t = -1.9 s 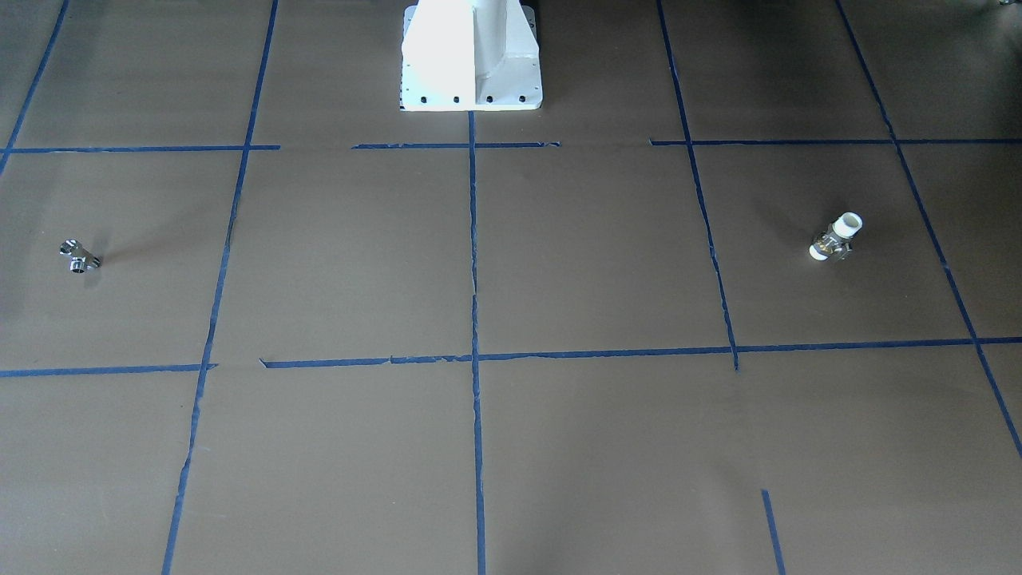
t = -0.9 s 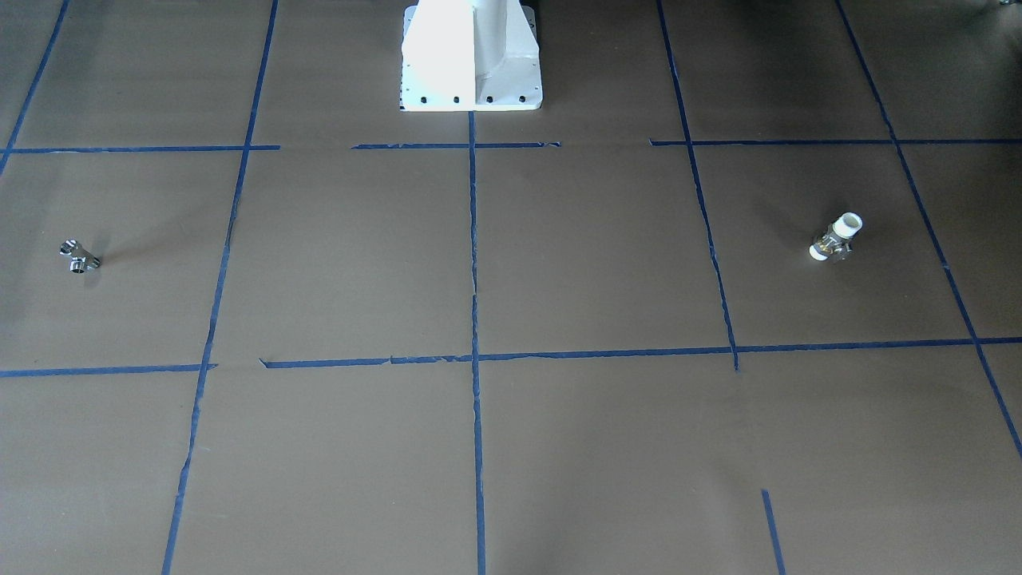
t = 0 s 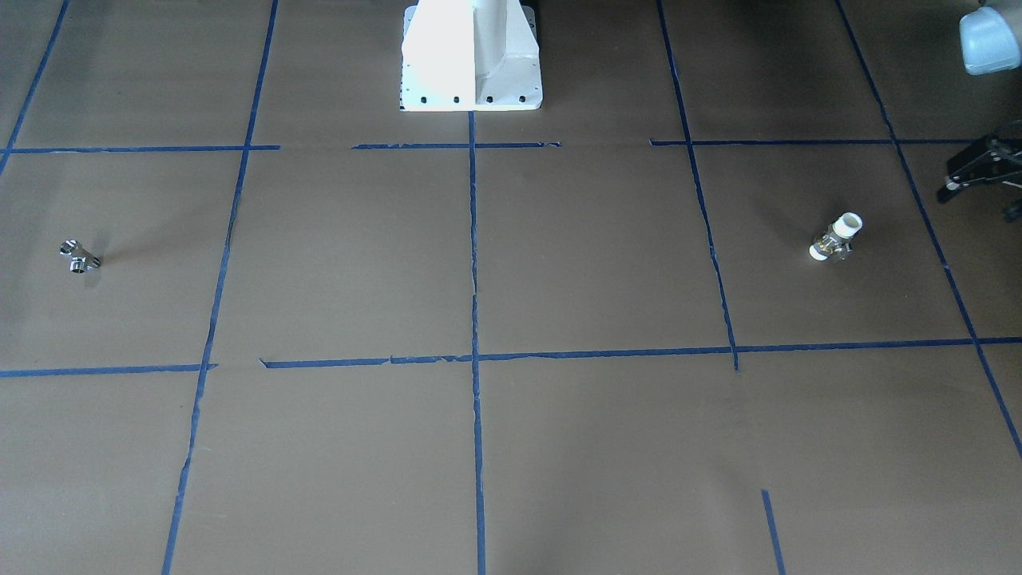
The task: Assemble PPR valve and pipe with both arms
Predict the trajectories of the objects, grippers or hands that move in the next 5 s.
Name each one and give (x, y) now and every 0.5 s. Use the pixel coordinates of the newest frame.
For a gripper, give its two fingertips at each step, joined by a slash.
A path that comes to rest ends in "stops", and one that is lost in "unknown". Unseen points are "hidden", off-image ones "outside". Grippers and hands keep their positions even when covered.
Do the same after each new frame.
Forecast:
white PPR valve: (835, 236) (835, 236) (835, 236) (835, 236) (833, 236) (832, 235) (812, 235) (704, 234) (595, 234) (496, 234) (489, 243)
robot's left gripper: (1001, 217)/(941, 200) (905, 232)/(849, 225) (877, 233)/(823, 228) (874, 230)/(820, 225) (874, 228)/(823, 224) (855, 229)/(833, 228) (846, 221)/(825, 220) (779, 208)/(760, 212) (609, 188)/(592, 198) (501, 221)/(484, 233) (484, 245)/(468, 257)

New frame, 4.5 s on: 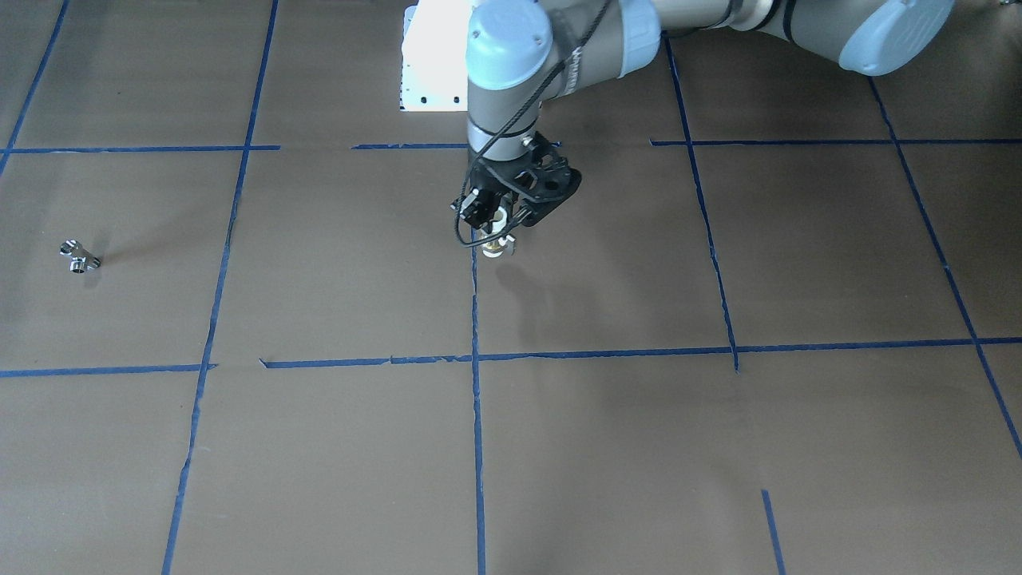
white PPR valve: (497, 233) (490, 242) (483, 251) (477, 257) stops
robot's left gripper: (504, 217)/(488, 230) (485, 244)/(468, 257) (489, 241)/(461, 260) (501, 225)/(451, 251) (593, 199)/(538, 212) (751, 216)/(688, 209) (962, 205)/(896, 192) outside/(1013, 152) outside/(1020, 153) stops
robot's right gripper: outside outside outside outside outside outside outside outside (18, 257)/outside (80, 252)/(21, 258) (104, 251)/(46, 257)

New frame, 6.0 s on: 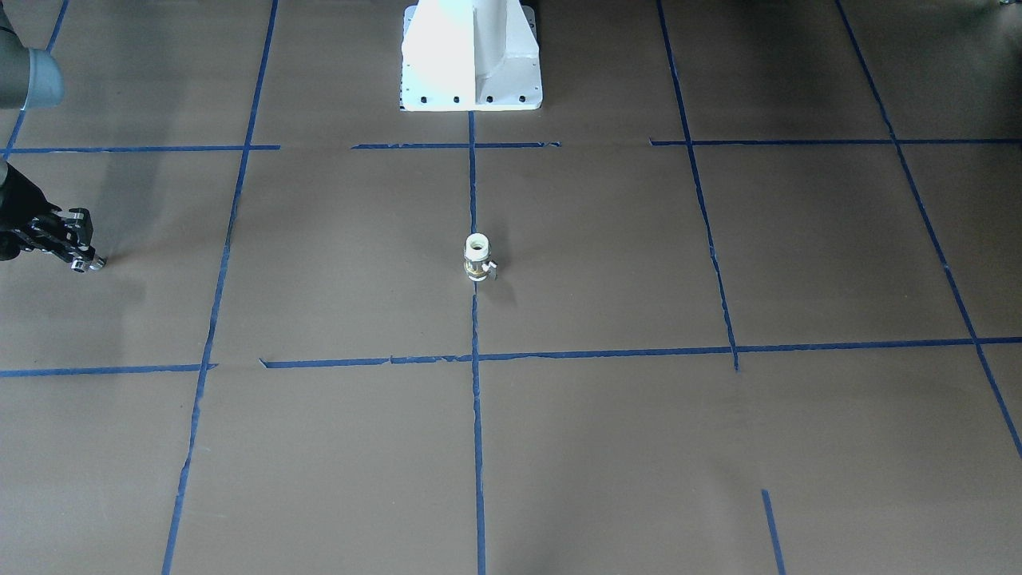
chrome pipe fitting: (81, 257) (123, 263) (195, 261) (283, 255) (353, 246) (409, 234) (465, 222) (474, 224) stops
robot's left gripper: outside/(1020, 153) outside/(1020, 153) outside outside outside stops
robot's right gripper: (92, 256)/(74, 258) (119, 258)/(102, 261) (207, 280)/(188, 284) (298, 267)/(278, 267) (386, 238)/(368, 232) (459, 230)/(442, 222) (482, 228)/(466, 219) stops

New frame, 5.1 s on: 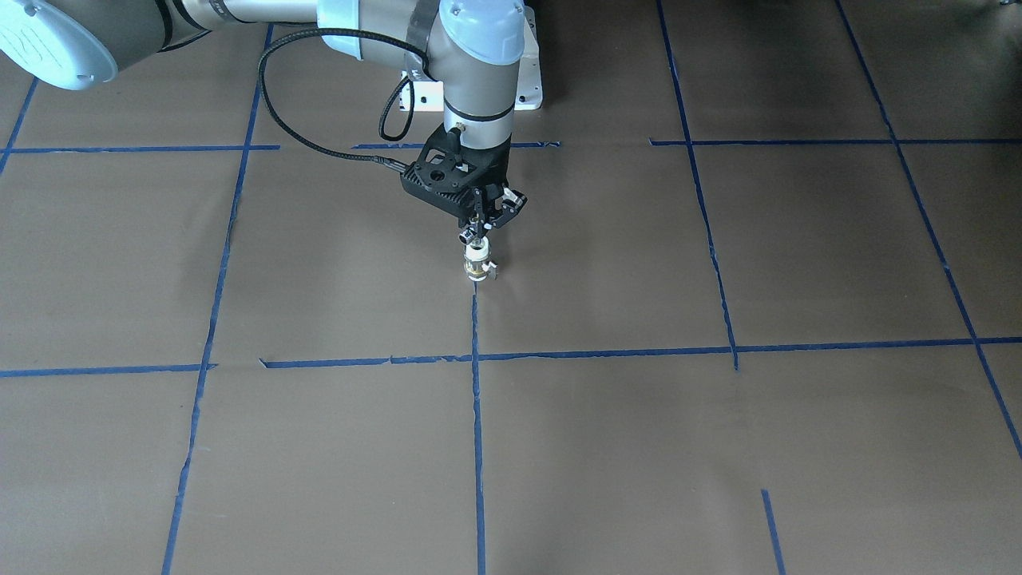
robot's right gripper: (482, 233)/(465, 225) (482, 232)/(466, 224) (480, 235)/(464, 227) (478, 237)/(462, 229) (480, 242)/(463, 233) (497, 246)/(446, 222) (454, 275)/(393, 257) (321, 331)/(250, 321) (100, 349)/(17, 356) outside outside

